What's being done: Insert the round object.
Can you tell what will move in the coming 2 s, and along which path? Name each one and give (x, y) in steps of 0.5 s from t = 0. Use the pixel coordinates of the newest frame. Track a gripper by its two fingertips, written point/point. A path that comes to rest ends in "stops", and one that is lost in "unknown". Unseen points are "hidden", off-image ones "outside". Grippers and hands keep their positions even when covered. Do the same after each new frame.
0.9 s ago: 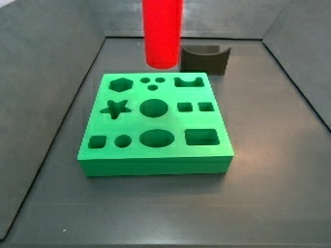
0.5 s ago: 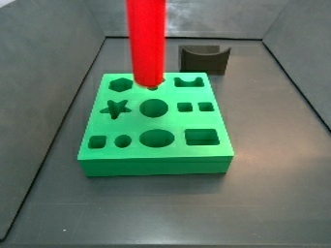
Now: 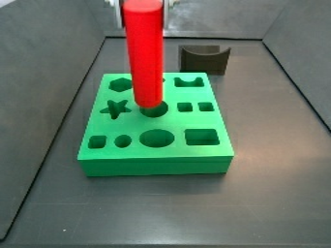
red cylinder peg: (145, 52) (150, 66) (149, 68) (148, 72) (141, 78)
green block with shaped holes: (156, 125) (155, 125) (155, 125) (152, 124) (144, 123)
robot gripper: (122, 28)/(165, 28) (128, 43)/(169, 43) (127, 45)/(168, 45) (127, 50)/(166, 51) (121, 57)/(158, 59)

